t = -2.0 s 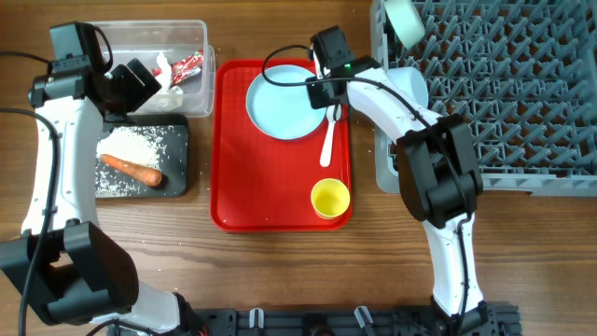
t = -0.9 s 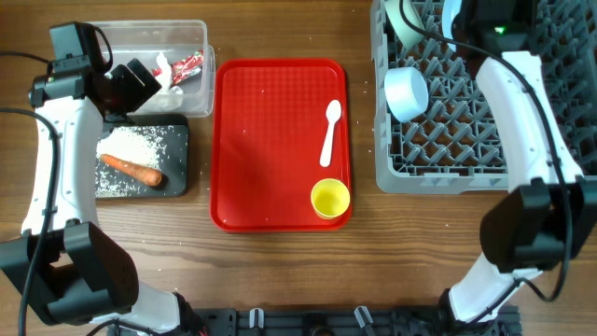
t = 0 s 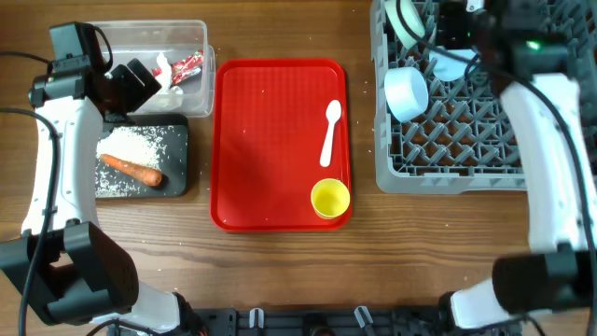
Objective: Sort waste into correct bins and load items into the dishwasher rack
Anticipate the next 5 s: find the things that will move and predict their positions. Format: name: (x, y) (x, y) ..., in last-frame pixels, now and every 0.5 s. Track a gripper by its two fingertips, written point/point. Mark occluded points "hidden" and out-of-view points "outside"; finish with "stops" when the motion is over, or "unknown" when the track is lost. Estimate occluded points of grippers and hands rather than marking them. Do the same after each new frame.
white plastic spoon: (330, 133) (330, 133) (330, 131) (342, 109) (409, 116) (448, 131) stops
yellow cup: (330, 199) (330, 199) (331, 199) (331, 199) (331, 199) (331, 199) (331, 199) (331, 199) (330, 197) (311, 105) (315, 63)
robot's left gripper: (117, 116)/(153, 85) (117, 116)/(153, 85) (117, 116)/(153, 85) (117, 116)/(153, 85) (117, 116)/(153, 85) (117, 116)/(153, 85) (117, 116)/(153, 85) (274, 134)/(314, 137) (312, 183)/(324, 189) (311, 112)/(311, 112) (301, 60)/(301, 60)
robot's right gripper: (442, 16)/(487, 14) (313, 121)/(336, 121) (322, 126)/(331, 125) (326, 112)/(327, 112) (475, 81)/(477, 81) (408, 101)/(436, 100) (348, 131)/(369, 125) (402, 101)/(430, 102) (407, 102)/(434, 104) (388, 91)/(410, 91) (335, 77)/(334, 47)

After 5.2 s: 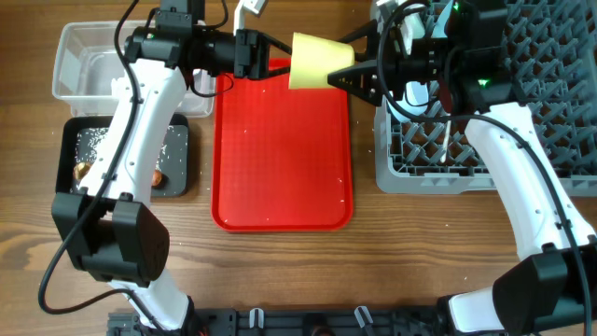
yellow cup: (321, 62) (343, 49) (424, 82) (417, 144) stops
robot's left gripper: (307, 62)/(307, 62) (309, 61)/(308, 63) (286, 67)/(302, 67) (246, 76)/(272, 76) (241, 77)/(271, 77) (236, 77)/(277, 77) (235, 77)/(276, 77) (234, 77)/(275, 78) (234, 77)/(275, 77) (223, 86)/(267, 87) (145, 153)/(199, 155)
robot's right gripper: (329, 79)/(328, 52) (354, 65)/(353, 43) (426, 84)/(448, 90) (408, 136)/(438, 140) (413, 135)/(444, 139) (401, 133)/(446, 140) (429, 120)/(486, 124) (419, 148)/(472, 140) (414, 174)/(462, 169) stops

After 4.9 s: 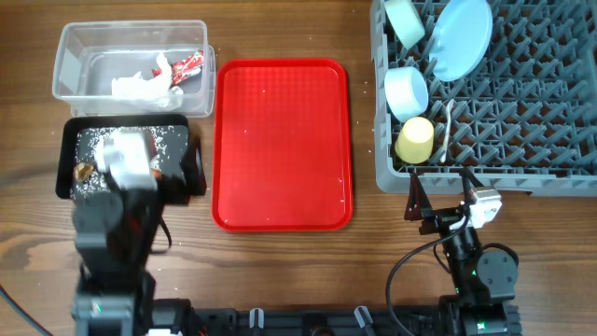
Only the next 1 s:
robot's left gripper: (140, 132)/(197, 134) (153, 171)/(205, 174) (160, 176)/(209, 179)

